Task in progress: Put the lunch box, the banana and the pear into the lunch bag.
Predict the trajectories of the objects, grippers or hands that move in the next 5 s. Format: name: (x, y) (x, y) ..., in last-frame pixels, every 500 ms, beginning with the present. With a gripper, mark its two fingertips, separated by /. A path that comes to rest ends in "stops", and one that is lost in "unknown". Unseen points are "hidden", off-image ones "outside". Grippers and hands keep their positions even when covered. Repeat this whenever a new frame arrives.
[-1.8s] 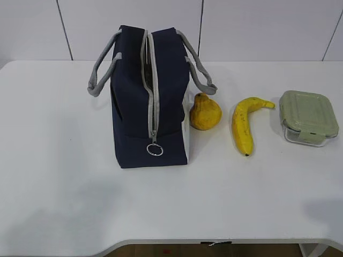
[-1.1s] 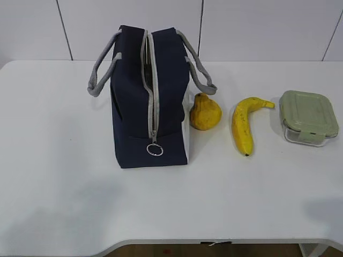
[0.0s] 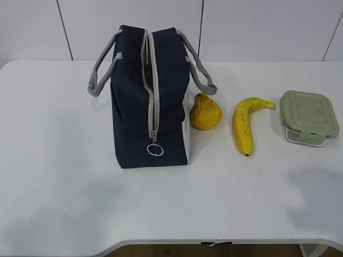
robot's right gripper: outside outside outside outside outside outside outside outside outside (339, 100)/outside (329, 101)/outside

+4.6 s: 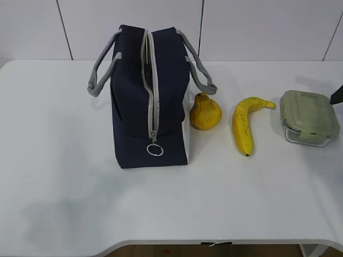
green-lidded lunch box: (309, 118) (309, 118) (309, 118) (309, 118) (309, 118) (310, 118) (310, 118) (308, 117) (305, 116) (304, 112) (304, 102)
robot's right gripper: (337, 99)/outside (329, 102)/outside (326, 107)/outside (325, 108)/outside (321, 107)/(340, 123) (325, 108)/(341, 125) (320, 108)/(334, 126) (317, 109)/(329, 127) (317, 110)/(327, 124) (318, 110)/(326, 122) (316, 108)/(324, 120)

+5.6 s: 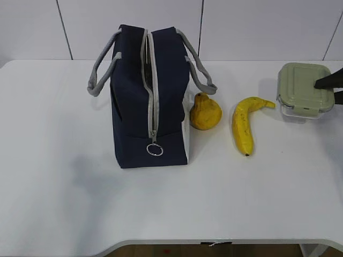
green-lidded lunch box: (305, 90) (311, 62) (304, 49) (303, 39) (302, 29) (294, 24) (283, 22) (275, 21) (266, 19) (253, 17) (227, 14)
robot's left gripper: outside outside outside (18, 69)/(48, 67) (77, 19)/(103, 8) (103, 33)/(126, 17) (114, 49)/(135, 32) (119, 50)/(139, 34) (130, 62)/(149, 48) (136, 56)/(142, 52) (139, 56)/(139, 56)
robot's right gripper: (321, 84)/(328, 96) (327, 56)/(334, 67) (319, 41)/(327, 51) (328, 17)/(336, 28) (314, 13)/(324, 23) (310, 8)/(320, 18) (297, 6)/(307, 17) (297, 6)/(307, 16) (293, 3)/(303, 14) outside/(271, 10) outside/(247, 4)

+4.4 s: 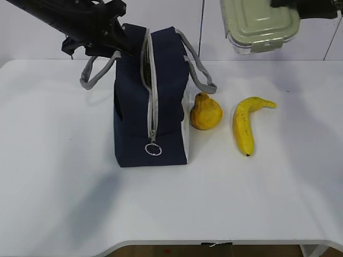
green-lidded lunch box: (260, 18) (234, 15) (215, 17) (200, 23) (187, 31) (180, 42) (170, 57) (159, 73) (152, 83) (146, 89) (142, 97)
navy lunch bag: (151, 97) (151, 97) (149, 95) (144, 91) (142, 90) (141, 91) (142, 92) (142, 92) (141, 94) (140, 95) (140, 98)
robot's left gripper: (135, 57)/(142, 51) (139, 56)/(140, 56) (140, 54)/(140, 54) (136, 43)/(136, 42) (138, 39)/(138, 38) (139, 38)/(139, 38) (139, 37)/(139, 37) (129, 39)/(129, 39) (122, 44)/(123, 44) (122, 46)/(122, 45) (122, 47)/(122, 47)
robot's right gripper: outside/(284, 11) outside/(250, 6) outside/(229, 7) (212, 2)/(222, 14) (195, 14)/(205, 25) (192, 34)/(203, 43) (175, 59)/(187, 65) (170, 64)/(182, 68) (163, 76)/(176, 79) (155, 83)/(168, 86) (152, 93)/(165, 96)

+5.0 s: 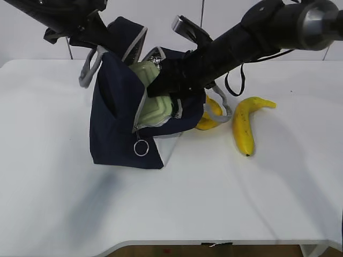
green-lidded lunch box: (142, 96) (141, 99) (140, 100) (137, 104) (139, 109) (139, 113) stops
robot's right gripper: (152, 93)/(165, 96) (152, 96)/(165, 99) (151, 98)/(166, 101) (150, 103)/(166, 106) (148, 80)/(164, 83) (182, 40)/(198, 45) (239, 45)/(258, 48) (250, 77)/(270, 81) (238, 100)/(259, 105) (236, 108)/(256, 114) (231, 112)/(251, 119)

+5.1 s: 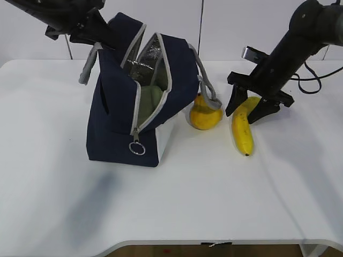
yellow banana: (247, 121) (245, 121) (245, 121) (244, 121) (244, 122) (245, 120) (247, 110) (240, 84) (224, 50) (183, 39) (159, 59)
robot's right gripper: (229, 111)/(248, 118) (230, 111)/(246, 117) (231, 112)/(248, 117) (230, 114)/(246, 118) (233, 115)/(244, 117) (235, 115)/(244, 117) (237, 104)/(246, 106) (250, 74)/(259, 75) (224, 33)/(232, 38) (178, 23)/(186, 29) (152, 42)/(160, 48)

